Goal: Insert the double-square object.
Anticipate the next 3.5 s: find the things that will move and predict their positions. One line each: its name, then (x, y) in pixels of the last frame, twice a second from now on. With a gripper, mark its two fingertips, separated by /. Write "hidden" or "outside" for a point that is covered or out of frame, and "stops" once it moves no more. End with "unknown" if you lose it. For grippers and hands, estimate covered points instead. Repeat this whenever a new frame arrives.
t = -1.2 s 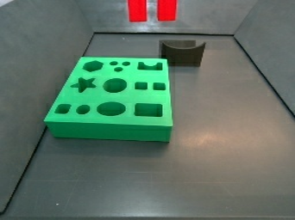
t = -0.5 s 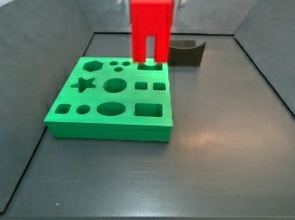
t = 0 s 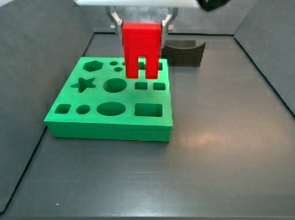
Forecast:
red double-square peg: (142, 48) (145, 53) (148, 58) (150, 62) (152, 62) (150, 64) (155, 72) (160, 80)
green board with shaped holes: (114, 100) (114, 100) (114, 100) (114, 100) (114, 100) (113, 100) (118, 100) (123, 101)
robot gripper: (122, 45)/(162, 47) (125, 50)/(165, 52) (129, 55)/(167, 57) (131, 58)/(169, 60) (133, 59)/(171, 61) (132, 62)/(169, 64) (137, 71)/(173, 74) (143, 80)/(178, 82)

